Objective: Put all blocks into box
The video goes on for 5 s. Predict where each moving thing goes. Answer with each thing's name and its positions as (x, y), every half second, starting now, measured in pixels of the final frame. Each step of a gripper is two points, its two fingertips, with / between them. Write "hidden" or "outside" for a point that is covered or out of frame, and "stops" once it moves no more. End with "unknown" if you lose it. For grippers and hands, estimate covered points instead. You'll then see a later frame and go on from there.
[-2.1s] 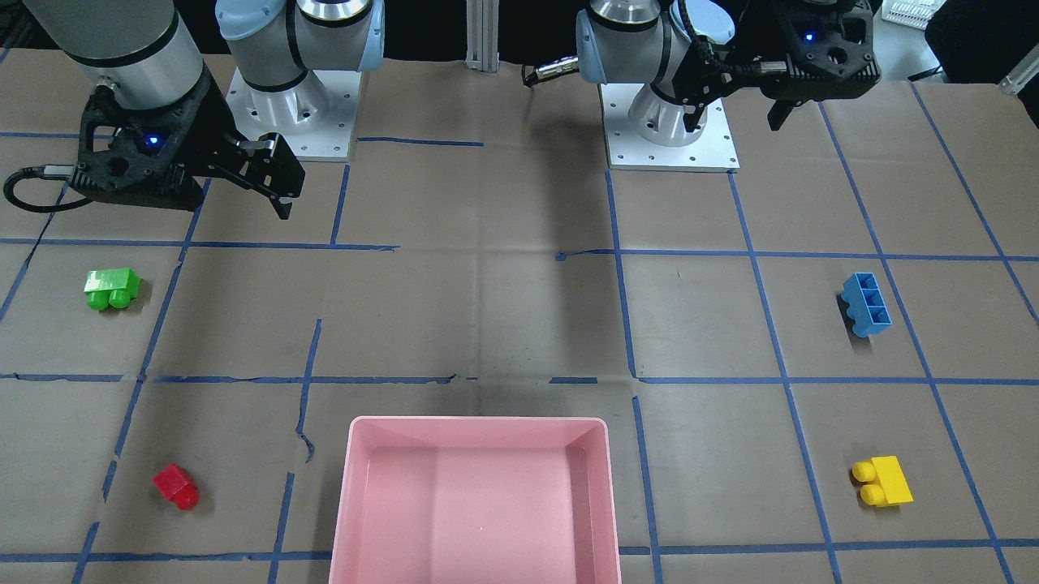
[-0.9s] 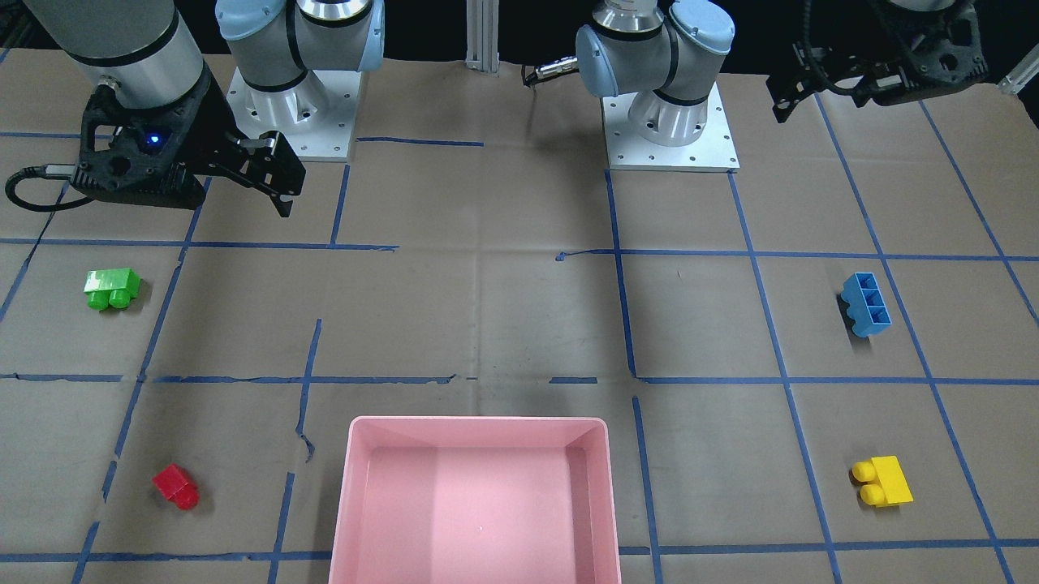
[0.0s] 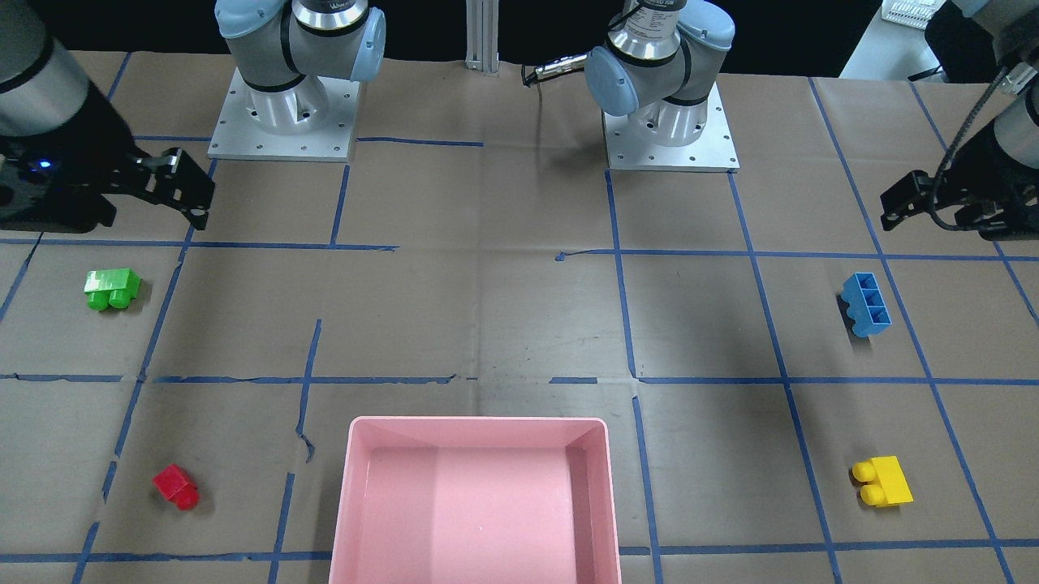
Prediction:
green block: (110, 289) (110, 289) (110, 289) (110, 289) (110, 289) (109, 289) (95, 293) (82, 297) (65, 305) (42, 319) (150, 380)
blue block: (865, 303) (865, 303) (865, 303) (865, 307) (865, 313) (853, 327) (757, 398) (661, 469) (581, 524) (530, 546) (528, 547)
robot's left gripper: (949, 225)/(881, 227) (943, 281)/(884, 278) (894, 296)/(842, 292) (881, 310)/(834, 306) (869, 313)/(849, 311) (866, 333)/(843, 327) (829, 396)/(802, 385) (697, 457)/(667, 450) (582, 517)/(551, 515) (604, 503)/(534, 498) (769, 454)/(694, 442)
robot's right gripper: (202, 224)/(117, 221) (58, 215)/outside (59, 232)/outside (105, 269)/(41, 275) (130, 286)/(71, 291) (143, 292)/(87, 297) (139, 291)/(90, 296) (129, 294)/(88, 297) (86, 309)/(39, 313) (73, 329)/(18, 331) (193, 384)/(136, 381)

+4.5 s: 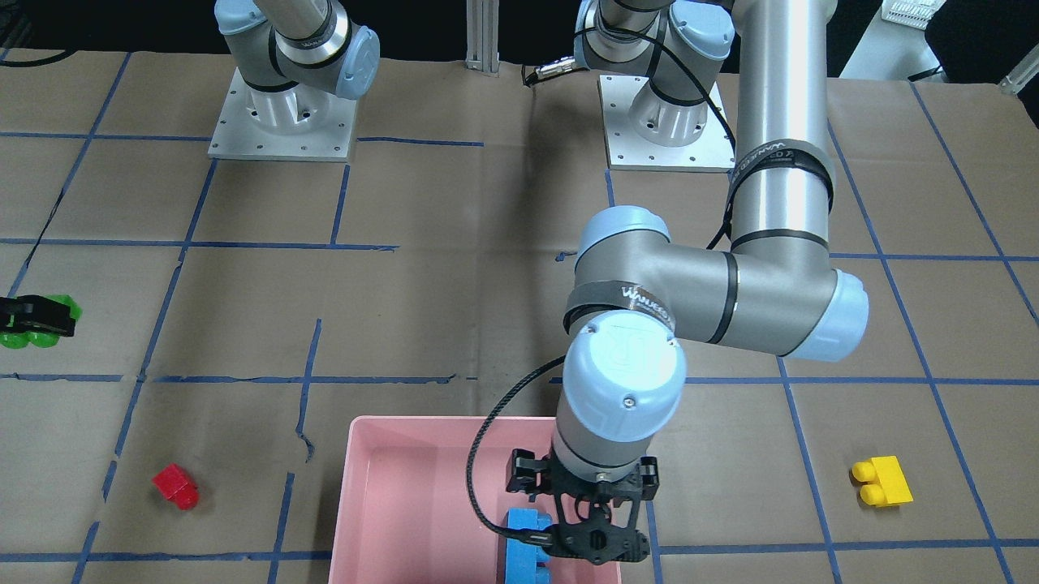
green block: (41, 320) (155, 382) (270, 445) (384, 508) (399, 516) stops
yellow block: (881, 482) (881, 482) (881, 482) (881, 482) (881, 482) (882, 481) (882, 477) (883, 473) (851, 467) (716, 469) (580, 474)
robot's left gripper: (609, 501)/(537, 496) (775, 453)/(700, 441) (888, 441)/(820, 437) (916, 472)/(856, 473) (914, 482)/(855, 482) (906, 481)/(852, 481) (887, 477)/(850, 477) (889, 471)/(851, 471) (863, 463)/(820, 460) (734, 465)/(686, 462) (589, 470)/(541, 477)
robot's right gripper: (75, 330)/(20, 332) (202, 388)/(145, 385) (386, 472)/(332, 464) (446, 505)/(384, 497) (424, 474)/(346, 465) (295, 467)/(209, 479) (200, 486)/(119, 527) (181, 509)/(110, 553) (205, 492)/(141, 531) (207, 487)/(158, 516) (188, 496)/(165, 510)

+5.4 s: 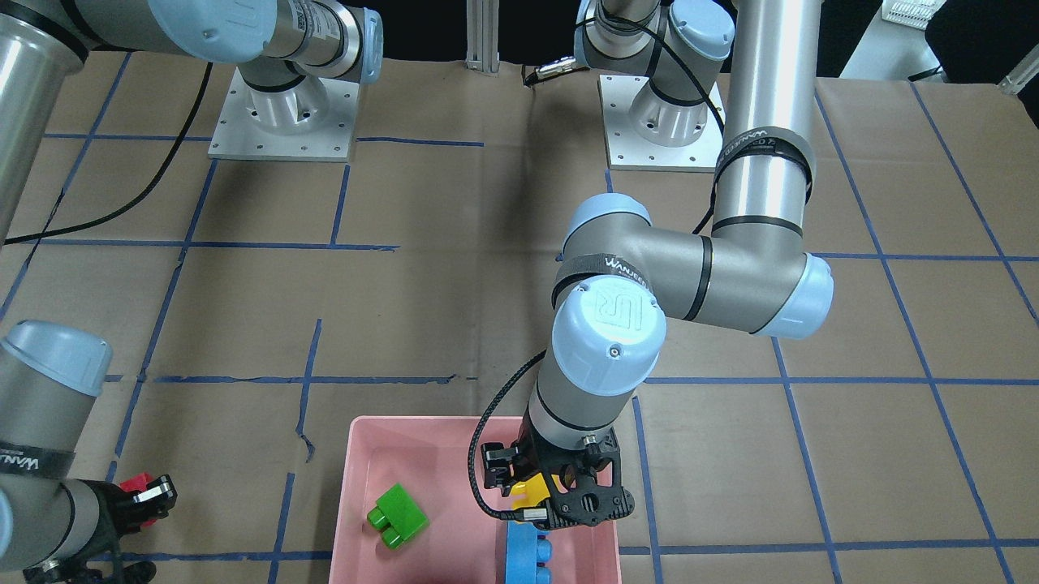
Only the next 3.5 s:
red block: (140, 495) (226, 489) (312, 483) (398, 478) (446, 470) (482, 464) stops
robot's left gripper: (557, 478)/(503, 486) (582, 430)/(509, 439) (665, 323)/(589, 324) (719, 229)/(638, 223) (733, 213)/(647, 205) (740, 208)/(655, 202) (746, 203)/(661, 198) (747, 199)/(662, 194)
robot's right gripper: (164, 508)/(141, 520) (140, 536)/(112, 544) (237, 532)/(209, 535) (402, 509)/(377, 506) (458, 512)/(399, 502) (422, 459)/(344, 451) (326, 329)/(241, 325) (310, 228)/(230, 223)

